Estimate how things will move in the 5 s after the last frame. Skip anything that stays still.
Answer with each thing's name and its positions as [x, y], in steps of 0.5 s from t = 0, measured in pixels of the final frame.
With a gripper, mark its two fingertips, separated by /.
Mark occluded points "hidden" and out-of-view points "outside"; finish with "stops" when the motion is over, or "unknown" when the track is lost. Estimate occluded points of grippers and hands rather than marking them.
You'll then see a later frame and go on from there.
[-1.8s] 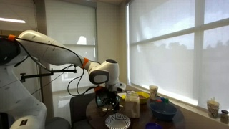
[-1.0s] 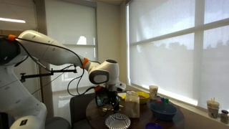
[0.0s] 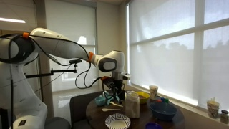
gripper: [121, 104]/[115, 98] [125, 100]/[119, 96] [132, 91]/[126, 88] [136, 91]/[131, 90] [135, 95]/[130, 93] [134, 95]/[131, 94] [135, 99]/[131, 97] [135, 99]/[131, 98] [132, 98]/[132, 98] [132, 98]/[132, 98] [133, 96]/[133, 96]

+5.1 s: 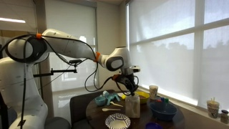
gripper: [133, 96]/[133, 95] [133, 94]/[133, 94] [132, 98]/[129, 97] [134, 100]/[127, 96] [133, 101]/[128, 99] [133, 102]/[129, 100] [134, 101]/[128, 99] [133, 100]/[127, 98] [135, 97]/[128, 95] stops

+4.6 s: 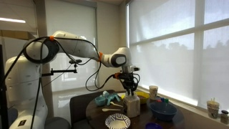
gripper: [133, 95]/[130, 95] [133, 98]/[130, 97] [134, 99]/[130, 98] [131, 99]/[131, 99] [132, 99]/[131, 99] [134, 94]/[134, 94] [131, 87]/[130, 87] [131, 87]/[130, 87] [124, 86]/[124, 86] [113, 89]/[113, 89] [113, 89]/[113, 89]

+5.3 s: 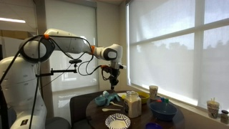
gripper: [113, 89]/[112, 89] [108, 95]/[108, 95] [107, 101]/[106, 101] [104, 107]/[104, 107] [103, 109]/[103, 109] [104, 109]/[104, 108] [105, 108]/[105, 108] [105, 109]/[105, 108] [105, 109]/[105, 109] [106, 110]/[105, 108] [109, 108]/[107, 103]

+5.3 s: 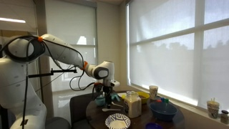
gripper: [109, 108]/[107, 103] [112, 106]/[109, 101] [117, 93]/[114, 89] [126, 90]/[124, 88] [133, 92]/[132, 91] [136, 95]/[134, 94] [136, 97]/[134, 96] [135, 99]/[133, 98] [133, 98]/[133, 98] [133, 98]/[133, 98] [133, 94]/[133, 94]

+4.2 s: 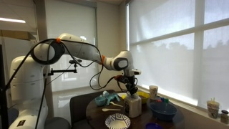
gripper: [133, 98]/[133, 98] [133, 97]/[133, 97] [133, 91]/[132, 91] [131, 89]/[130, 89] [130, 89]/[130, 89] [120, 90]/[119, 89] [110, 97]/[110, 97] [105, 105]/[105, 105] [104, 108]/[104, 108] [106, 109]/[106, 109] [106, 110]/[106, 109]

